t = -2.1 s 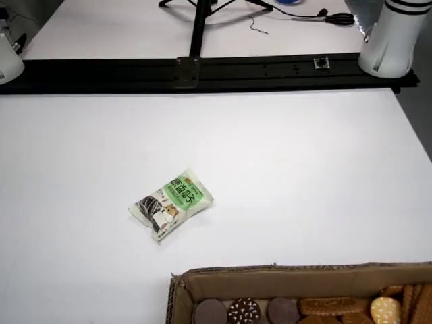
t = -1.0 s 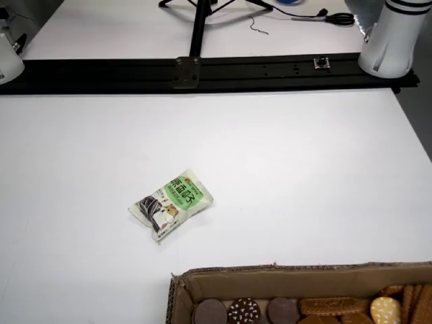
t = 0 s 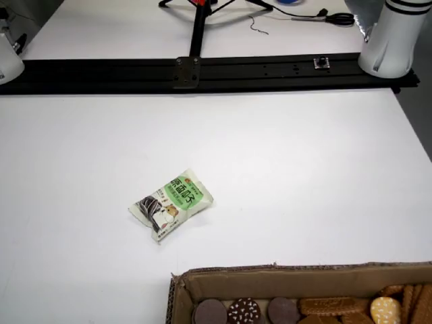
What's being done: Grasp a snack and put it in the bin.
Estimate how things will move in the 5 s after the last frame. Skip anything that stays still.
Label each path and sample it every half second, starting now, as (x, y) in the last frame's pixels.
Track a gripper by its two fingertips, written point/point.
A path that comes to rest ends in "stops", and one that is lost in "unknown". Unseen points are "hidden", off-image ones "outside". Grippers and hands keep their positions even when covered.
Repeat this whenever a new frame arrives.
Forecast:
red two-finger gripper: (201, 5)/(195, 1) (171, 59)/(173, 45) (190, 112)/(172, 80) (195, 147)/(173, 113) (192, 178)/(169, 142) (187, 193)/(165, 157) (182, 208)/(161, 173) (178, 215)/(161, 181) (179, 219)/(163, 188) (179, 221)/(164, 192) (179, 218)/(167, 195)

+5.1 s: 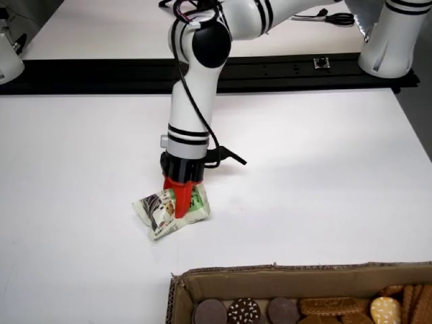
green and white snack packet: (171, 209) (168, 199) (165, 190) (180, 190) (229, 211) (270, 249) (269, 280) (265, 289) (260, 298) (258, 304) (258, 304)
red two-finger gripper: (179, 217)/(167, 196) (174, 207)/(165, 185) (169, 198)/(162, 174) (183, 198)/(178, 173) (230, 219)/(224, 190) (269, 258)/(262, 223) (260, 277)/(256, 241) (228, 234)/(228, 202) (196, 191)/(200, 163) (168, 130)/(175, 108) (146, 43)/(153, 30)

